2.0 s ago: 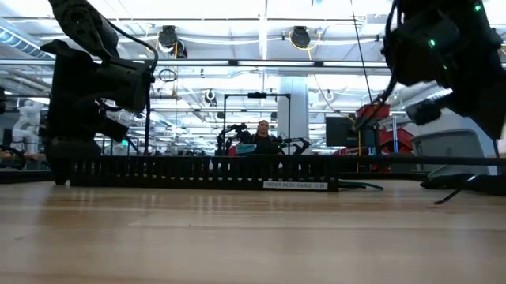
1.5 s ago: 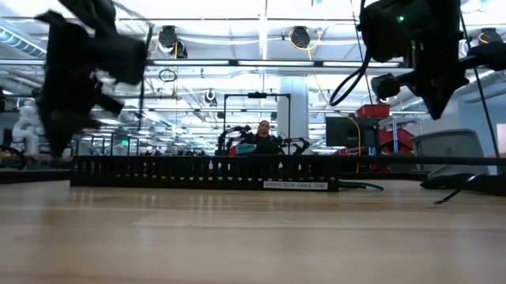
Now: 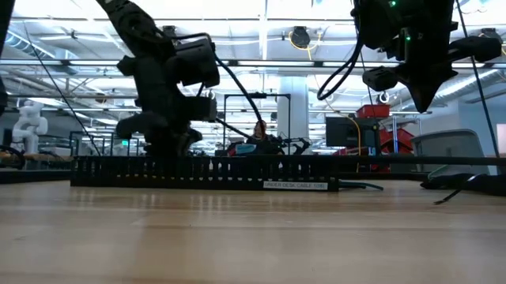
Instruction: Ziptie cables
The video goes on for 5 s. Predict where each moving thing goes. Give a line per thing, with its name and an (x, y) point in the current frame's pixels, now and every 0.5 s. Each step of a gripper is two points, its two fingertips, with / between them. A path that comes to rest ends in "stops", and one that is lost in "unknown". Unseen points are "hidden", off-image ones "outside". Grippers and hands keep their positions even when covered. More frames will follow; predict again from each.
black slotted cable raceway: (204, 173) (172, 173) (172, 173) (172, 173) (167, 172) (167, 172) (166, 172) (161, 172) (164, 172) (173, 172) (183, 172)
long black raceway cover: (375, 159) (362, 159) (362, 159) (362, 159) (356, 159) (356, 159) (355, 159) (350, 159) (349, 159) (356, 159) (364, 159)
robot's left gripper: (179, 190)/(179, 190) (152, 190)/(152, 190) (182, 139)/(182, 139) (185, 116)/(185, 116) (177, 114)/(177, 114) (63, 136)/(63, 136) (48, 158)/(48, 158) (52, 183)/(52, 183) (60, 165)/(60, 165) (42, 184)/(42, 184) (51, 185)/(51, 185)
robot's right gripper: (421, 109)/(421, 109) (422, 108)/(422, 108) (501, 131)/(501, 131) outside (492, 164)/(492, 164) (492, 162)/(492, 162) stops

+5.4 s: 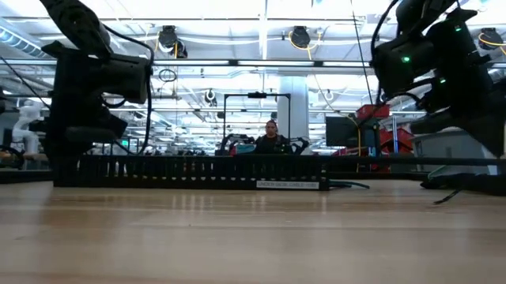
black slotted cable raceway: (191, 172) (193, 172) (193, 172) (179, 172) (181, 172) (182, 172) (177, 172) (182, 172) (187, 172) (188, 172) (181, 171)
long black raceway cover: (370, 159) (370, 159) (370, 159) (353, 160) (356, 160) (356, 160) (348, 161) (333, 159) (335, 159) (333, 159) (320, 158)
robot's left gripper: (63, 183)/(63, 183) (59, 180)/(59, 180) (59, 179)/(59, 179) (60, 178)/(60, 178) (56, 180)/(56, 180) (65, 181)/(65, 181) (64, 180)/(64, 180) (71, 180)/(71, 180) stops
robot's right gripper: (498, 156)/(498, 156) outside outside (465, 163)/(465, 163) (474, 119)/(474, 119) (493, 157)/(493, 157) (485, 176)/(485, 176) (446, 152)/(446, 152) (475, 130)/(475, 130) (461, 168)/(461, 168) (443, 166)/(443, 166)

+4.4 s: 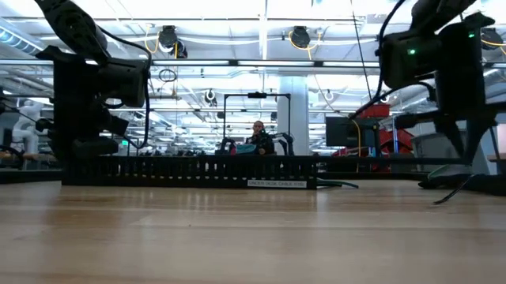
black slotted cable raceway: (189, 172) (183, 171) (177, 171) (175, 170) (179, 171) (187, 172) (198, 172) (211, 172) (224, 173) stops
long black raceway cover: (335, 159) (323, 158) (313, 157) (310, 156) (321, 156) (334, 157) (345, 159) (357, 159) (369, 159) stops
robot's left gripper: (74, 181)/(74, 181) (71, 180)/(71, 180) (70, 180)/(70, 180) (68, 179)/(68, 179) (73, 179)/(73, 179) (76, 178)/(76, 178) (115, 157)/(115, 157) (224, 70)/(224, 70) (232, 52)/(227, 43) (219, 85)/(216, 77) (208, 103)/(200, 91)
robot's right gripper: (469, 163)/(469, 163) (445, 170)/(445, 170) (437, 164)/(437, 164) (430, 163)/(430, 163) (450, 164)/(450, 164) (457, 155)/(457, 155) (454, 144)/(455, 143) (421, 113)/(423, 113) (398, 85)/(405, 86) stops

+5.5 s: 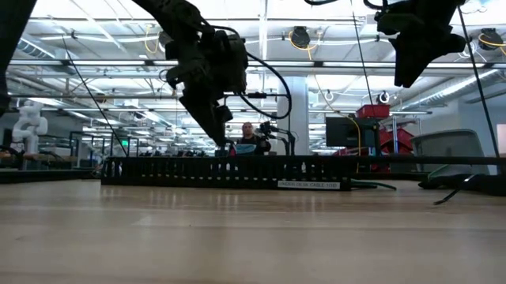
robot's left gripper: (221, 143)/(213, 135) (226, 142)/(223, 134) (250, 130)/(250, 122) (221, 143)/(216, 132) (203, 148)/(198, 135) (222, 155)/(208, 147) (227, 172)/(213, 173) (232, 179)/(219, 182) (237, 187)/(225, 190) (234, 190)/(224, 192) (233, 191)/(224, 192)
robot's right gripper: (397, 85)/(405, 86) (396, 85)/(403, 86) (396, 85)/(404, 86) (398, 86)/(404, 87) (397, 85)/(404, 87) (401, 86)/(408, 88) (400, 85)/(408, 88) (393, 83)/(402, 87) (386, 81)/(394, 85) stops

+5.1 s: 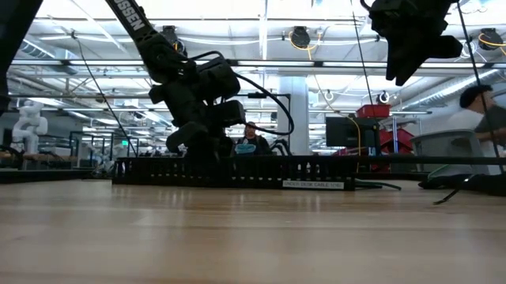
black slotted cable raceway: (233, 173) (227, 173) (225, 173) (225, 173) (219, 172) (213, 172) (208, 172) (202, 172) (198, 172) stops
long black raceway cover: (376, 159) (370, 159) (368, 159) (368, 159) (362, 160) (354, 160) (345, 160) (335, 160) (329, 160) (323, 160) (319, 162)
robot's left gripper: (233, 191)/(224, 193) (224, 194)/(215, 196) (221, 196)/(212, 197) (221, 196)/(212, 197) (215, 198)/(206, 200) (216, 198)/(206, 200) (211, 198)/(202, 200) (197, 200)/(188, 202) (194, 195)/(185, 196) stops
robot's right gripper: (388, 80)/(397, 85) (492, 114)/(498, 112) outside outside (496, 164)/(496, 164) (454, 158)/(454, 158) (449, 144)/(449, 144) (463, 149)/(463, 149) (460, 174)/(460, 174) (462, 164)/(462, 164) (440, 178)/(440, 178)

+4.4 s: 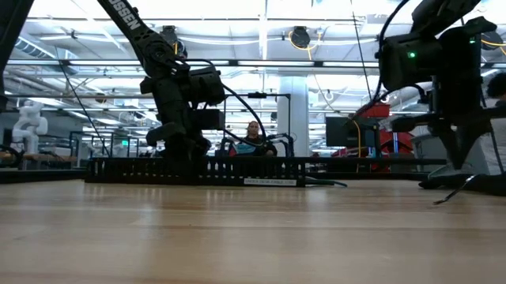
black slotted cable raceway: (195, 171) (195, 171) (199, 171) (203, 171) (211, 171) (217, 170) (220, 170) (222, 171) (225, 171) (225, 171) (221, 170)
long black raceway cover: (323, 160) (320, 161) (312, 161) (301, 160) (299, 160) (289, 159) (274, 159) (275, 159) (273, 159) (270, 159) (258, 158)
robot's left gripper: (194, 195)/(185, 196) (196, 194)/(187, 196) (199, 193)/(191, 195) (209, 190)/(201, 192) (226, 183)/(221, 186) (221, 185)/(216, 188) (227, 184)/(223, 187) (233, 181)/(231, 183) (231, 185)/(227, 188) (234, 183)/(232, 186) (233, 183)/(231, 187)
robot's right gripper: (454, 168)/(454, 168) (442, 175)/(442, 175) (414, 162)/(414, 162) (401, 160)/(401, 160) (362, 149)/(362, 149) (413, 163)/(413, 163) (372, 172)/(372, 172) (402, 178)/(402, 178) (415, 179)/(415, 179) (385, 173)/(385, 173) (371, 168)/(371, 168)

